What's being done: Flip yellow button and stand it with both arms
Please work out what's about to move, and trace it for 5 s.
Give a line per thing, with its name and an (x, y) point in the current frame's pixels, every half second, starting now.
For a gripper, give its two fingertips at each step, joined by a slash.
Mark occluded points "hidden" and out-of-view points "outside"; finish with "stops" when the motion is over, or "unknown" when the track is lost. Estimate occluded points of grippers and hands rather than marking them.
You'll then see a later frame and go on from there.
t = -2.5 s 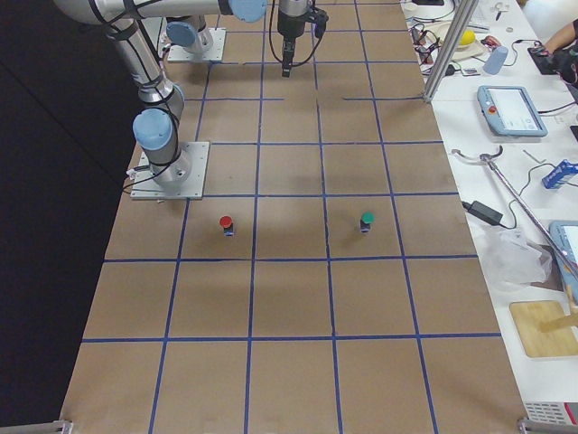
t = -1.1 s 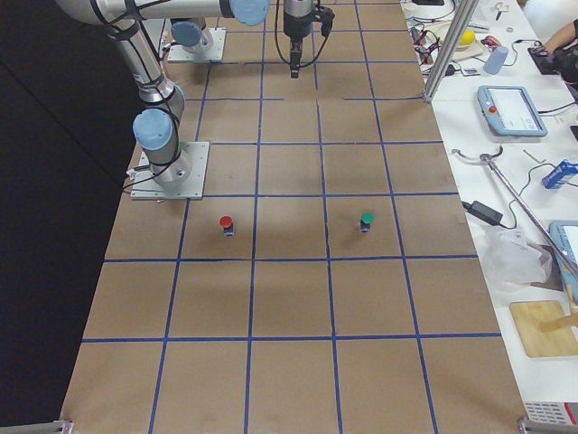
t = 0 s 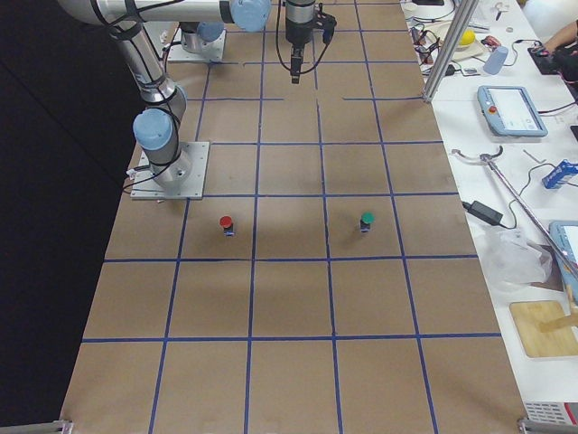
robot's left gripper: (288, 1)/(285, 10) (291, 8)/(288, 17) (294, 12)/(290, 21) (294, 14)/(291, 20) (295, 14)/(294, 17) (289, 19)/(287, 20) (288, 28)/(287, 26) (298, 28)/(297, 23) (300, 22)/(299, 14) (301, 19)/(300, 11) (302, 17)/(301, 8)
robot's right gripper: (298, 65)/(295, 83) (300, 65)/(294, 83) (305, 59)/(292, 76) (308, 49)/(290, 66) (312, 38)/(290, 52) (318, 34)/(293, 44) (326, 31)/(300, 39) (323, 32)/(297, 39) (316, 28)/(291, 35) (315, 26)/(289, 31) (309, 19)/(284, 26)

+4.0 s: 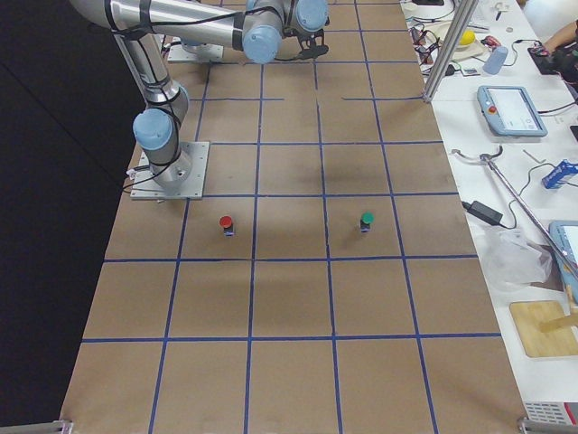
yellow push button: hidden hidden hidden hidden hidden hidden hidden hidden hidden (303, 83) (305, 126)
robot's left gripper: (300, 22)/(299, 14) (301, 19)/(300, 11) (302, 17)/(301, 8) (302, 17)/(301, 8) (301, 18)/(300, 9) (301, 18)/(300, 9) (301, 18)/(300, 9) (303, 22)/outside (304, 26)/(300, 8) (302, 26)/(300, 27) outside/(298, 7)
robot's right gripper: (316, 28)/(291, 35) (315, 26)/(289, 31) (309, 19)/(284, 25) (309, 16)/(284, 23) (309, 18)/(285, 25) (305, 20)/(288, 25) (303, 21)/(292, 24) (307, 24)/(296, 27) (314, 44)/(303, 49) (308, 82)/(301, 91) (314, 123)/(310, 132)

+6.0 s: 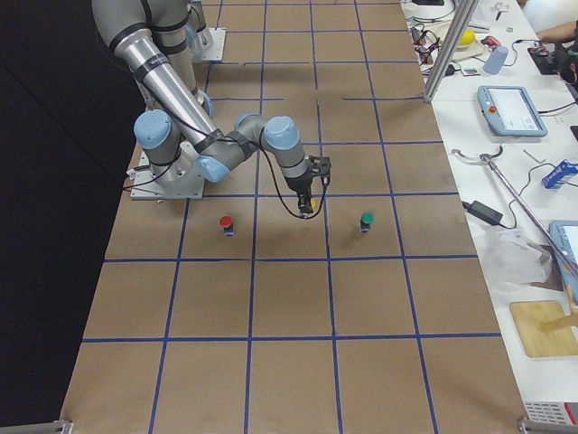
yellow push button: (309, 207) (309, 211) (308, 215) (308, 219) (305, 221) stops
robot's right gripper: (310, 203)/(310, 212) (311, 213)/(311, 223) (312, 212)/(313, 221) (310, 215)/(310, 225) (306, 219)/(306, 229) (305, 208)/(305, 230) (310, 189)/(310, 212) (317, 125)/(314, 148) (306, 72)/(302, 92) (299, 66)/(296, 84) (297, 66)/(294, 85)

